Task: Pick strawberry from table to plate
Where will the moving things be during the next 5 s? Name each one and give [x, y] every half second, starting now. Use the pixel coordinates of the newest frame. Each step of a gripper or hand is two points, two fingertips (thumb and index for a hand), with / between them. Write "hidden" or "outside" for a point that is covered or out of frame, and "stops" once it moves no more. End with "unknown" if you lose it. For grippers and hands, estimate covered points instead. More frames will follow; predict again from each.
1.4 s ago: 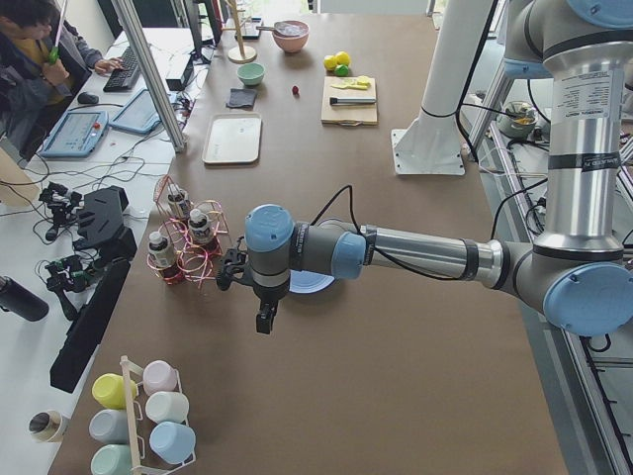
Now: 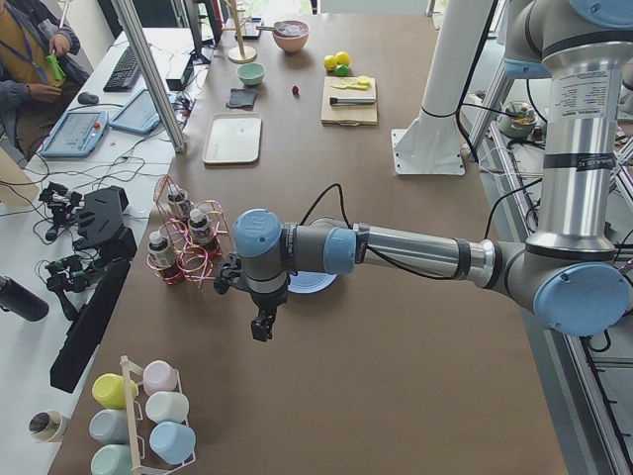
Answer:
human hand on the right: [55, 44]/[57, 52] [42, 44]/[46, 53] [29, 44]/[34, 54] [16, 45]/[23, 54] outside outside outside outside outside outside outside
robot's left gripper: [268, 337]/[282, 304] [269, 337]/[283, 304] [266, 335]/[280, 302] [265, 336]/[280, 303] [260, 333]/[274, 299] [259, 330]/[274, 296] [257, 324]/[272, 290] stops

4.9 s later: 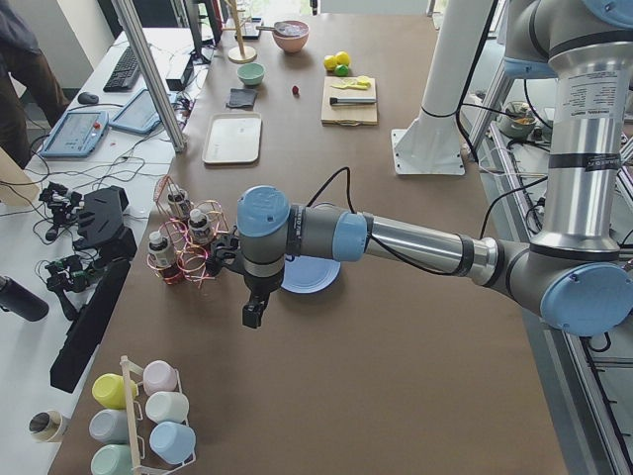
blue plate: [307, 263] [307, 263] [307, 263] [307, 263] [307, 263] [307, 263] [307, 263] [307, 263] [307, 263] [306, 260] [304, 246]
human hand on the left: outside outside outside outside outside outside [9, 120]/[15, 126] [10, 124]/[16, 131] [11, 133]/[17, 140] [28, 128]/[34, 134] [44, 122]/[50, 128]
human hand on the right: outside outside outside [17, 4]/[22, 10] [16, 28]/[22, 35] [16, 54]/[23, 62] [9, 80]/[16, 86] [4, 97]/[10, 103] [2, 109]/[7, 115] [21, 98]/[24, 105] [39, 89]/[40, 97]
robot's left gripper: [257, 324]/[272, 290] [260, 327]/[275, 293] [267, 312]/[278, 280] [275, 306]/[284, 277] [278, 307]/[285, 282] [281, 300]/[286, 281] [285, 296]/[289, 281] [285, 299]/[289, 285] [287, 297]/[290, 286] [291, 295]/[294, 286] [293, 284]/[293, 282]

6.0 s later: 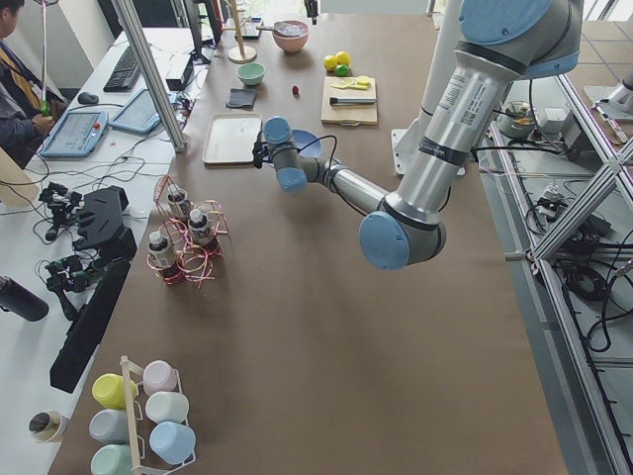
human hand on the left: [46, 116]/[53, 121] [46, 110]/[53, 115] [47, 108]/[54, 113] [50, 108]/[57, 113] [53, 109]/[60, 114] [46, 113]/[53, 118] [38, 119]/[45, 124] [32, 123]/[39, 128] outside outside outside
human hand on the right: [47, 105]/[52, 111] [49, 106]/[55, 112] outside outside outside outside outside [51, 78]/[57, 84] [57, 87]/[64, 91] [61, 90]/[68, 94] outside
robot's left gripper: [290, 175]/[290, 173] [299, 168]/[299, 167] [301, 169]/[301, 167] [300, 175]/[300, 156] [297, 190]/[296, 168] [292, 205]/[293, 183] [293, 206]/[293, 184] [293, 206]/[293, 184] [293, 207]/[293, 185] [291, 208]/[291, 185] [283, 222]/[283, 199]
robot's right gripper: [311, 22]/[306, 15] [311, 21]/[305, 15] [310, 21]/[305, 15] [300, 28]/[297, 20] [292, 61]/[291, 52] [293, 86]/[292, 78] [292, 90]/[292, 81] [291, 91]/[291, 83] [292, 91]/[292, 87] [284, 94]/[283, 91] [292, 107]/[292, 105]

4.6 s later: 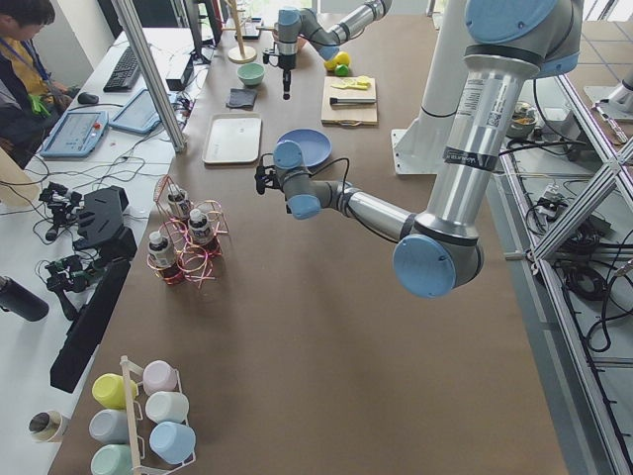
human hand on the left: outside outside outside outside outside [36, 71]/[44, 77] [44, 93]/[51, 100] [45, 97]/[52, 104] [45, 99]/[52, 106] [47, 100]/[54, 107] [55, 101]/[62, 106]
human hand on the right: [61, 91]/[68, 94] outside outside outside outside [18, 14]/[28, 17] [23, 26]/[33, 28] [32, 42]/[40, 47] [41, 58]/[47, 66] [51, 72]/[56, 81] [62, 79]/[69, 86]
robot's left gripper: [290, 210]/[289, 187] [281, 226]/[282, 203] [275, 245]/[278, 221] [275, 258]/[279, 234] [275, 260]/[279, 236] [276, 261]/[280, 237] [276, 261]/[280, 237] [278, 263]/[282, 239] [275, 267]/[278, 242] [254, 295]/[262, 269] [249, 315]/[259, 284]
robot's right gripper: [283, 96]/[283, 93] [296, 111]/[296, 109] [310, 130]/[310, 127] [309, 140]/[309, 137] [307, 142]/[308, 138] [305, 146]/[305, 142] [305, 147]/[305, 143] [304, 147]/[304, 137] [287, 119]/[288, 109] [280, 70]/[278, 61] [289, 34]/[285, 26]

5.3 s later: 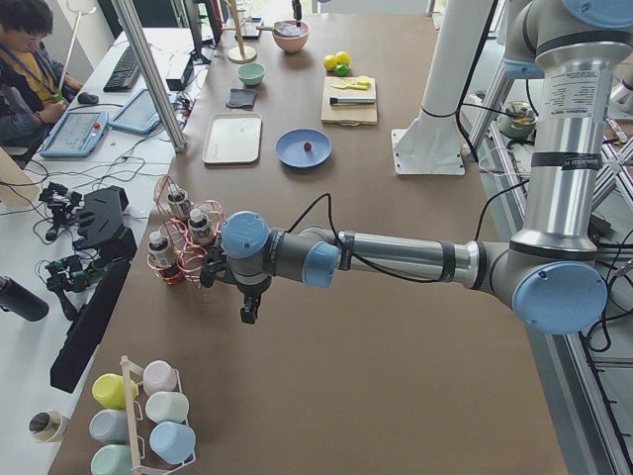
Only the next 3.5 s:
human hand on the left: [60, 101]/[67, 106] [62, 96]/[70, 102] [63, 91]/[72, 98] [61, 100]/[69, 106] [59, 108]/[66, 113] [56, 117]/[62, 121] [53, 107]/[60, 112] [58, 100]/[65, 105]
human hand on the right: [69, 83]/[77, 89] [62, 69]/[69, 75] [55, 57]/[60, 63] [55, 61]/[60, 67] [54, 65]/[59, 72] [53, 69]/[58, 77] [51, 68]/[50, 78] [95, 63]/[104, 61]
robot's left gripper: [253, 317]/[262, 284] [260, 335]/[270, 300] stops
robot's right gripper: [295, 24]/[292, 16] [297, 19]/[295, 11] [299, 14]/[297, 6] stops

